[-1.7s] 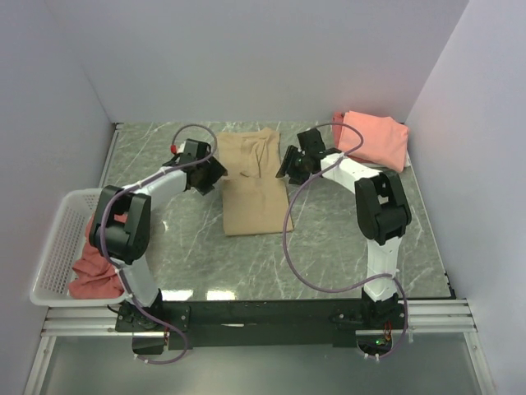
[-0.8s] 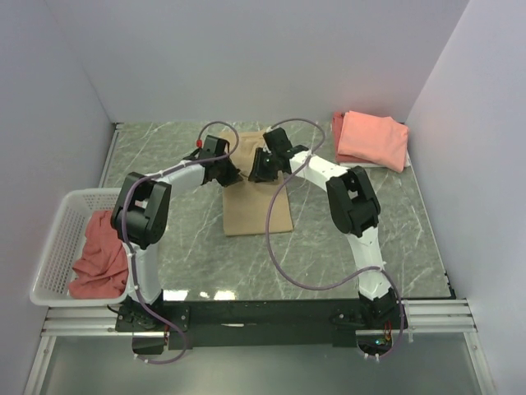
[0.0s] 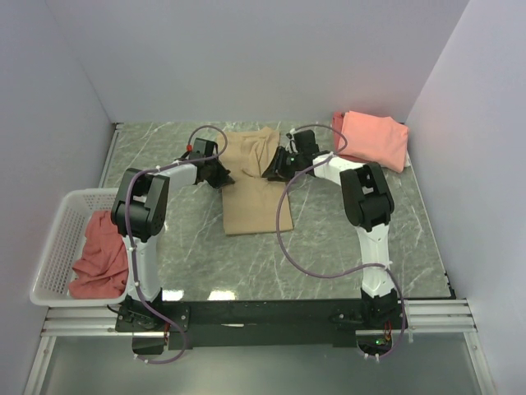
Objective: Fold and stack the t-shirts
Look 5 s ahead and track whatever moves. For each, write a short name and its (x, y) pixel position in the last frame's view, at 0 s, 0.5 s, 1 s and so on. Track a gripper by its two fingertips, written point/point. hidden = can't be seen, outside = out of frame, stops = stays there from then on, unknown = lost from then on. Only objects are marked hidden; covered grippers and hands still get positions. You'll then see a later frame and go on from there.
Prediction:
tan t-shirt: (253, 183) (253, 183) (253, 183) (253, 195) (249, 212) (244, 226) stops
robot's left gripper: (232, 181)/(232, 181) (232, 181)/(232, 181) (232, 182)/(232, 182) (230, 191)/(230, 191) (227, 214)/(227, 214) (220, 219)/(220, 219) (231, 175)/(237, 171) (236, 181)/(244, 178) (241, 180)/(243, 179) (236, 179)/(236, 179) (227, 180)/(227, 180)
robot's right gripper: (262, 177)/(267, 179) (267, 166)/(271, 169) (272, 179)/(276, 181) (275, 187)/(280, 190) (275, 216)/(280, 218) (271, 232)/(277, 235) (275, 191)/(281, 194) (273, 181)/(279, 183) stops

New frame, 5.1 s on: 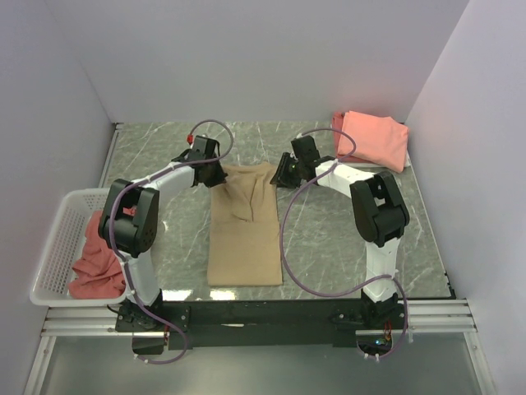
robot's left gripper: (225, 181)/(225, 181) (222, 182)/(223, 182) (224, 161)/(230, 158) (224, 170)/(229, 168) (216, 175)/(220, 172) (215, 180)/(219, 177) (215, 181)/(219, 178) (217, 181)/(221, 178) (214, 188)/(221, 183) (214, 201)/(221, 196) (233, 216)/(240, 212)
robot's right gripper: (272, 183)/(277, 185) (273, 182)/(279, 184) (271, 173)/(277, 175) (261, 168)/(267, 169) (263, 177)/(269, 177) (261, 174)/(261, 174) (256, 172)/(256, 172) (251, 172)/(251, 172) (247, 174)/(255, 175) (249, 160)/(259, 162) (249, 187)/(259, 188)

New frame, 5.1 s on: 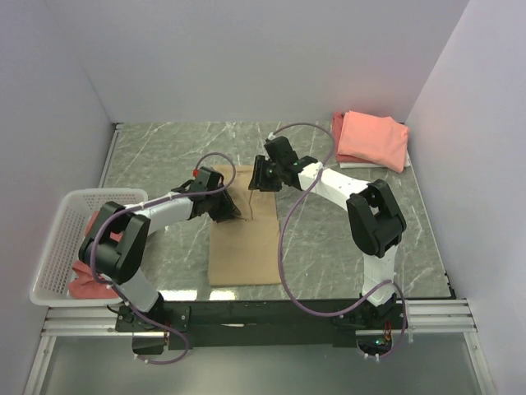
robot's left gripper: (234, 216)/(239, 213) (235, 218)/(235, 218) (233, 222)/(233, 222) (227, 221)/(229, 220) (230, 213)/(230, 213) (229, 218)/(229, 218) (221, 204)/(222, 203) (196, 234)/(204, 227) (199, 286)/(209, 278) (200, 290)/(209, 283) (205, 287)/(212, 280)
robot's right gripper: (250, 188)/(260, 189) (248, 187)/(257, 188) (243, 186)/(252, 187) (255, 198)/(264, 199) (236, 204)/(240, 205) (240, 217)/(243, 218) (242, 204)/(246, 205) (267, 218)/(271, 220) (280, 274)/(288, 277) (279, 280)/(287, 284) (278, 281)/(283, 283)

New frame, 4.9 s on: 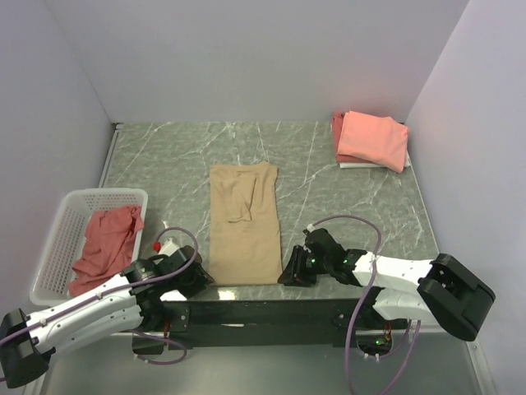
tan t-shirt: (244, 226) (246, 225) (247, 225) (246, 224) (244, 212) (244, 202) (244, 194) (243, 189) (243, 188) stops
robot's left gripper: (205, 286)/(212, 280) (210, 286)/(215, 282) (217, 287)/(221, 283) (218, 283)/(218, 283) (219, 247)/(219, 247) (217, 198)/(217, 198) (217, 176)/(217, 176) (217, 159)/(217, 159) (194, 152)/(199, 143) (224, 156)/(224, 156) (219, 163)/(219, 163)
robot's right gripper: (278, 281)/(283, 283) (285, 277)/(285, 277) (287, 279)/(287, 279) (286, 274)/(286, 274) (282, 247)/(282, 247) (274, 197)/(274, 197) (269, 169)/(269, 169) (268, 159)/(268, 159) (273, 146)/(283, 152) (252, 157)/(255, 158) (258, 160)/(259, 162)

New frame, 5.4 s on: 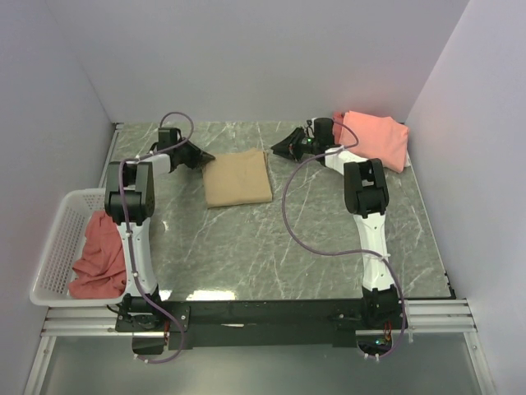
tan t-shirt: (238, 179) (238, 179) (238, 179) (238, 179) (238, 178) (238, 178) (256, 173) (285, 161) (316, 147) (344, 131) (352, 122)
robot's left gripper: (214, 158)/(214, 158) (216, 149)/(219, 145) (241, 178)/(245, 176) (238, 184)/(241, 182) (238, 184)/(242, 182) (241, 173)/(245, 171) (222, 162)/(226, 159) (217, 190)/(221, 188) (219, 193)/(223, 192) (220, 197)/(224, 195) (220, 198)/(224, 196)
robot's right gripper: (271, 149)/(272, 152) (273, 153)/(281, 160) (258, 168)/(268, 172) (258, 170)/(270, 174) (255, 172)/(265, 175) (257, 173)/(257, 173) (276, 167)/(276, 167) (308, 155)/(308, 155) (331, 128)/(331, 128) (354, 110)/(354, 110) (360, 98)/(360, 98)

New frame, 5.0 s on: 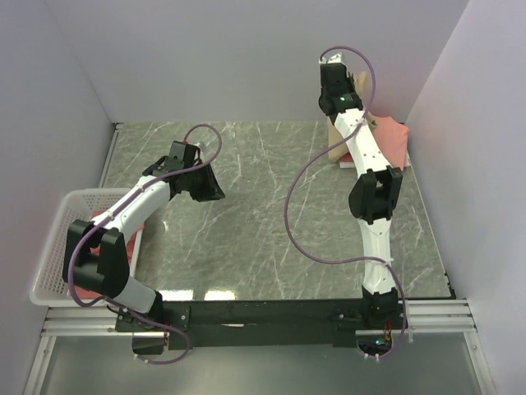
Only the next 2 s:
tan t-shirt: (352, 123) (362, 121) (371, 134) (373, 140) (373, 140)
robot's right gripper: (359, 100)/(359, 100) (371, 89)/(371, 89) (385, 109)/(407, 107) (361, 113)/(384, 116) (292, 153)/(318, 157)

